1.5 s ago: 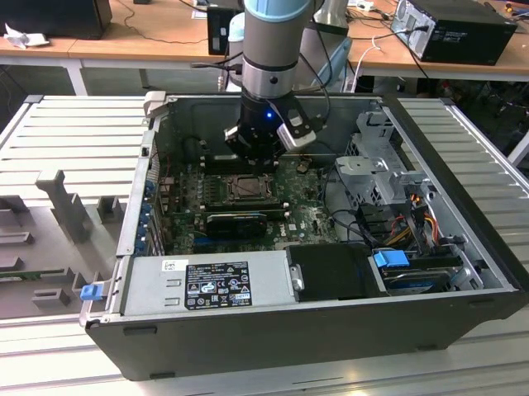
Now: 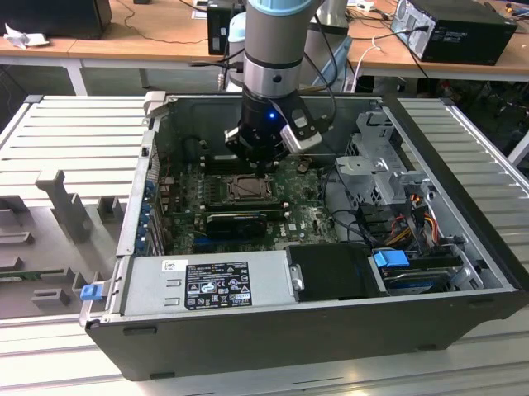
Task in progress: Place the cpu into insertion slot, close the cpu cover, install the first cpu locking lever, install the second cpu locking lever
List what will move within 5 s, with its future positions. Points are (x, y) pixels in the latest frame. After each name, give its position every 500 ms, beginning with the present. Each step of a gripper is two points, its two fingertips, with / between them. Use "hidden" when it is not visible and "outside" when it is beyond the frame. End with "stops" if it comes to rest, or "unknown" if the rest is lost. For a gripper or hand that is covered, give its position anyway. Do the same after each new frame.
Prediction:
gripper: (259, 177)/(259, 177) (260, 181)/(260, 181) (260, 183)/(260, 183) (259, 179)/(259, 179) (258, 185)/(258, 185) (258, 189)/(257, 189) (257, 192)/(256, 192) (251, 193)/(251, 193) (242, 193)/(242, 193) (241, 198)/(240, 198) (237, 196)/(236, 196)

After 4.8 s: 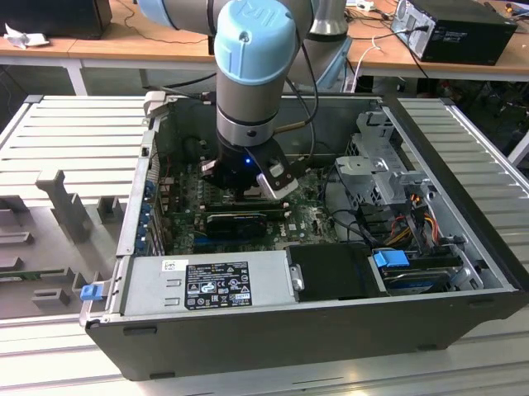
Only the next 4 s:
gripper: (239, 197)/(238, 197) (234, 197)/(233, 197) (230, 199)/(230, 199) (229, 201)/(229, 201) (228, 204)/(228, 204) (227, 202)/(227, 202) (227, 200)/(227, 200) (226, 199)/(225, 199) (224, 193)/(224, 193)

